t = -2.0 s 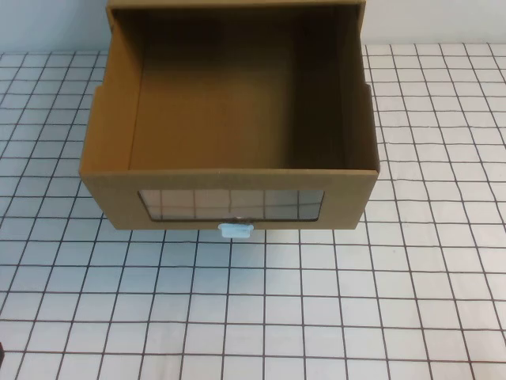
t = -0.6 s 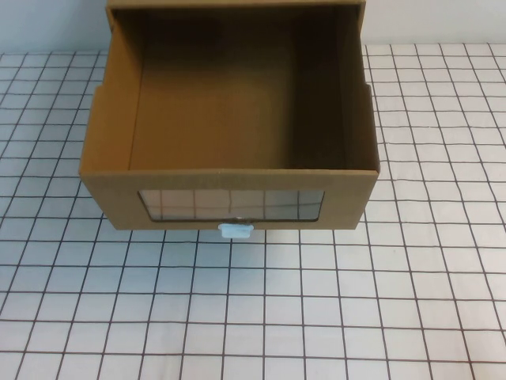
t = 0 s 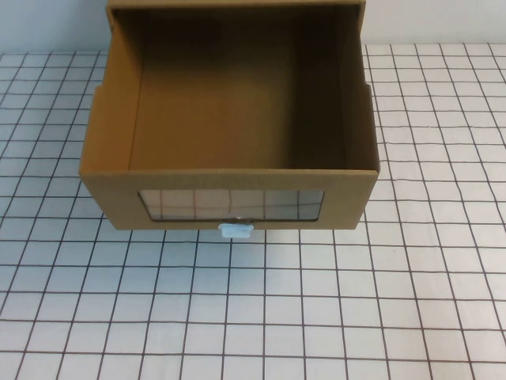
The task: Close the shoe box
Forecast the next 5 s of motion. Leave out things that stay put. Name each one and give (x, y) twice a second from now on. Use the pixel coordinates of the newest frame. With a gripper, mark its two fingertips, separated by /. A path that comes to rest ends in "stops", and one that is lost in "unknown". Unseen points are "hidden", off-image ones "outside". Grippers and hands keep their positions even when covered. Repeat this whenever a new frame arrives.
brown cardboard shoe box drawer with window: (230, 120) (230, 120) (230, 120) (230, 120) (230, 120) (230, 120) (230, 120) (230, 120) (230, 120) (234, 119) (238, 99)
robot's right gripper: outside outside outside outside outside (493, 77)/(493, 77) (341, 171)/(341, 171) (175, 277)/(175, 277) (162, 241)/(162, 241) (201, 203)/(201, 203) (238, 123)/(238, 123)

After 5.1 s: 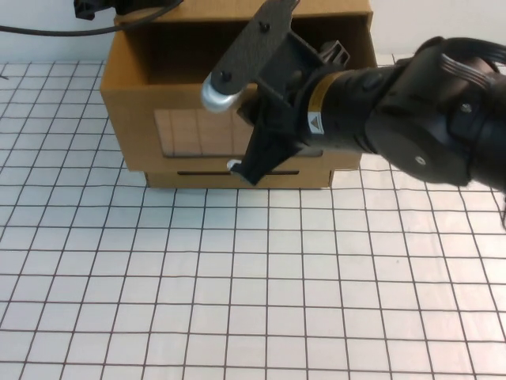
brown cardboard shoe box drawer with window: (239, 94) (238, 74) (238, 72) (238, 70) (238, 67) (238, 63) (237, 55) stops
robot's left gripper: outside outside outside outside outside outside outside outside (32, 292)/(32, 292) (16, 273)/(16, 273) (15, 272)/(15, 272)
robot's right gripper: (240, 112)/(240, 112) (235, 62)/(235, 62) (218, 69)/(218, 69) (180, 50)/(180, 50) (192, 37)/(192, 37) (194, 32)/(194, 32) (266, 17)/(266, 17) (487, 25)/(487, 25) outside outside outside

